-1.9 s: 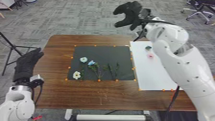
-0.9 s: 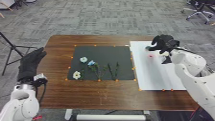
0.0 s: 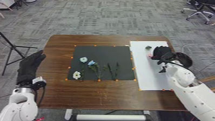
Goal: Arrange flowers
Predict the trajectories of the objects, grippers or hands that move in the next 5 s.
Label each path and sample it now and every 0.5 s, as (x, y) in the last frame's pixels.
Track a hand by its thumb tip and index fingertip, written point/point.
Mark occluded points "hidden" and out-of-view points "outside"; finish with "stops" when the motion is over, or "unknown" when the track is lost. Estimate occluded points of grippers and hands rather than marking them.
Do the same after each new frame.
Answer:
pink flower: (151, 56) (151, 56) (151, 56) (151, 56) hidden hidden hidden hidden hidden (101, 65) (101, 65)
left hand: (45, 55)/(43, 50) (45, 55)/(42, 50) (44, 54)/(41, 50) (45, 54)/(42, 49) (46, 53)/(43, 49) (47, 53)/(44, 48) (48, 52)/(46, 47) (49, 51)/(47, 46) (50, 51)/(47, 46) (48, 51)/(46, 46) (48, 53)/(45, 48)
right hand: (151, 58)/(154, 55) (151, 55)/(154, 52) (150, 52)/(153, 48) (147, 55)/(149, 50) (145, 55)/(147, 50) (128, 49)/(129, 46) (108, 53)/(107, 49) (102, 58)/(102, 54) (97, 63)/(97, 59) (96, 64)/(96, 59) (104, 59)/(103, 50)

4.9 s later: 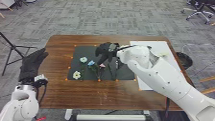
large cream flower: (163, 54) hidden (163, 54) (163, 54) hidden hidden hidden (105, 49) (112, 57) (114, 61) (116, 59)
right hand: (97, 64)/(96, 55) (131, 38)/(130, 27) (149, 48)/(152, 40) (156, 55)/(157, 47) (162, 59)/(163, 53) (157, 57)/(159, 54) (137, 30)/(138, 27) (102, 51)/(102, 47) (110, 59)/(109, 55) (111, 63)/(111, 59) (110, 59)/(111, 53)

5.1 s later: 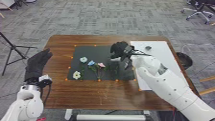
dark blue flower: (148, 48) (148, 48) hidden (148, 48) (149, 49) (147, 47) (139, 54) (128, 68) (123, 69) (120, 71) (120, 71)
right hand: (110, 58)/(111, 52) (115, 48)/(116, 41) (130, 43)/(131, 32) (143, 47)/(144, 37) (147, 50)/(148, 44) (146, 49)/(147, 45) (138, 56)/(140, 52) (127, 69)/(128, 65) (123, 68)/(124, 64) (121, 66)/(122, 59) (154, 29)/(147, 18)

